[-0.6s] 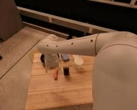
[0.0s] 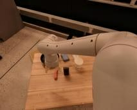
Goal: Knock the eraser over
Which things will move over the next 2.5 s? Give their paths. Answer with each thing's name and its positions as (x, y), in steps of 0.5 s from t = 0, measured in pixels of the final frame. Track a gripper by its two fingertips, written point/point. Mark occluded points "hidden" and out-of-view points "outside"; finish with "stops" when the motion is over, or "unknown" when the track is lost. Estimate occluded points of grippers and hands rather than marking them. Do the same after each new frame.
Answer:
robot's right gripper: (48, 73)/(61, 71) (48, 73)/(61, 71) (48, 73)/(61, 71) (48, 73)/(61, 71) (50, 75)/(62, 74) (51, 75)/(63, 74)

